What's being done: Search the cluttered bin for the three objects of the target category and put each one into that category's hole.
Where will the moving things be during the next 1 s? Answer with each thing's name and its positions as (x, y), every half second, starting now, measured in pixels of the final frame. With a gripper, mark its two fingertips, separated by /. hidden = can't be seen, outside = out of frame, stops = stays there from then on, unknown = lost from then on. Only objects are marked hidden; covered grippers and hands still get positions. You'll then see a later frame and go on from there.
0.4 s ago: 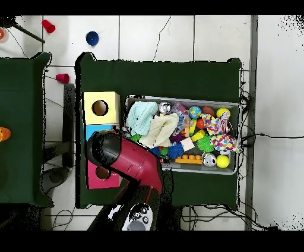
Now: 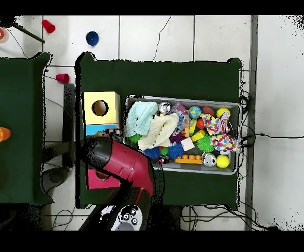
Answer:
robot gripper: (118, 133)/(113, 142) (107, 136)/(98, 143) (107, 136)/(98, 143)

